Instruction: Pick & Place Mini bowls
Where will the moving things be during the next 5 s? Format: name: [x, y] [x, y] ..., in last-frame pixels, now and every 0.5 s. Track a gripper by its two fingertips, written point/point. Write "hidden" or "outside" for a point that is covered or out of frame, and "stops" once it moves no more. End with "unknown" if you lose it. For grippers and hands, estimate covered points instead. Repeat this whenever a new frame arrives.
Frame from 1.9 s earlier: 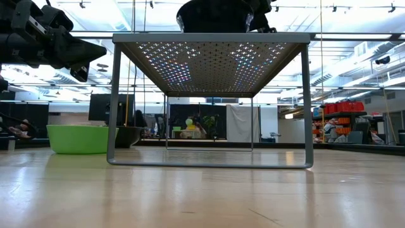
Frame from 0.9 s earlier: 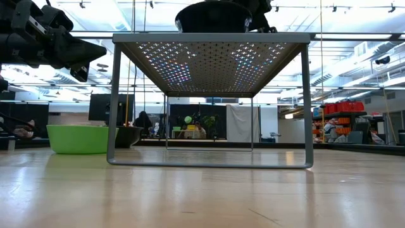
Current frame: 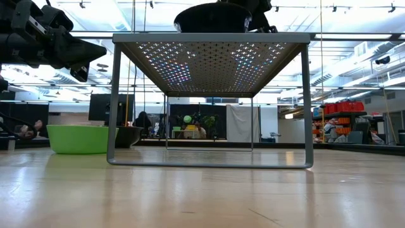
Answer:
robot's right gripper: [233, 37]/[234, 39] [231, 34]/[236, 42] [228, 31]/[237, 46] [231, 26]/[240, 41] [240, 12]/[244, 23] outside outside outside outside outside outside

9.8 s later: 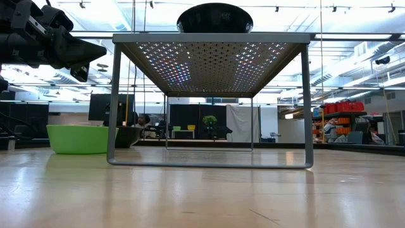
robot's left gripper: [106, 52]/[105, 52] [106, 43]/[106, 42] [108, 35]/[108, 34] [108, 29]/[107, 29] [107, 24]/[106, 22] [110, 14]/outside outside [121, 17]/[116, 9] [125, 48]/[127, 43] [119, 79]/[129, 76] [115, 101]/[127, 99]

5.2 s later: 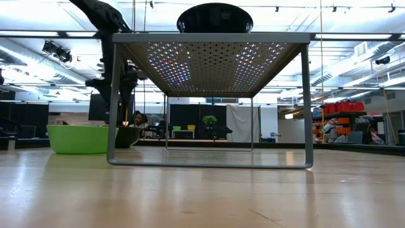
black bowl: [122, 137] [122, 137] [122, 137] [122, 137] [122, 137] [122, 137] [122, 137] [123, 137] [120, 132] [122, 108] [127, 75]
robot's left gripper: [114, 109]/[126, 108] [109, 115]/[121, 113] [107, 120]/[119, 119] [109, 130]/[120, 129] [107, 130]/[117, 130] [107, 130]/[117, 130] [107, 132]/[112, 132] [109, 131]/[110, 131] [107, 122]/[108, 122] [107, 102]/[108, 102] [116, 77]/[116, 77]

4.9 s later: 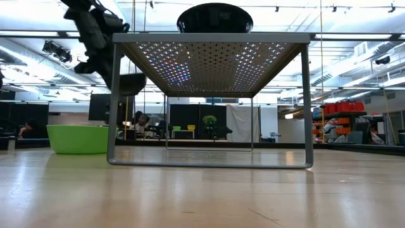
black bowl: [124, 85] [138, 37] hidden hidden hidden hidden hidden hidden hidden hidden hidden
robot's left gripper: [114, 82]/[114, 81] [132, 46]/[132, 46] [141, 9]/[141, 8] outside outside outside outside outside outside outside [197, 11]/[198, 10]

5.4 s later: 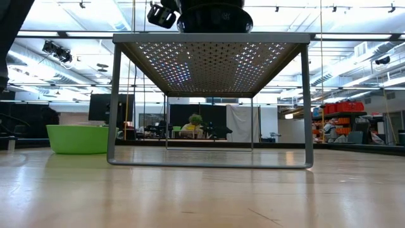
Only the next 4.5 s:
black bowl: [209, 8] [210, 11] [211, 12] [212, 12] [215, 13] [217, 15] [218, 17] [219, 19] stops
robot's left gripper: [189, 23]/[190, 22] [191, 28]/[191, 27] [191, 29]/[191, 28] [195, 26]/[196, 25] [197, 25]/[197, 24] [197, 38]/[198, 37] [197, 40]/[199, 38] [196, 42]/[201, 34] [198, 41]/[204, 31] [197, 43]/[206, 31]

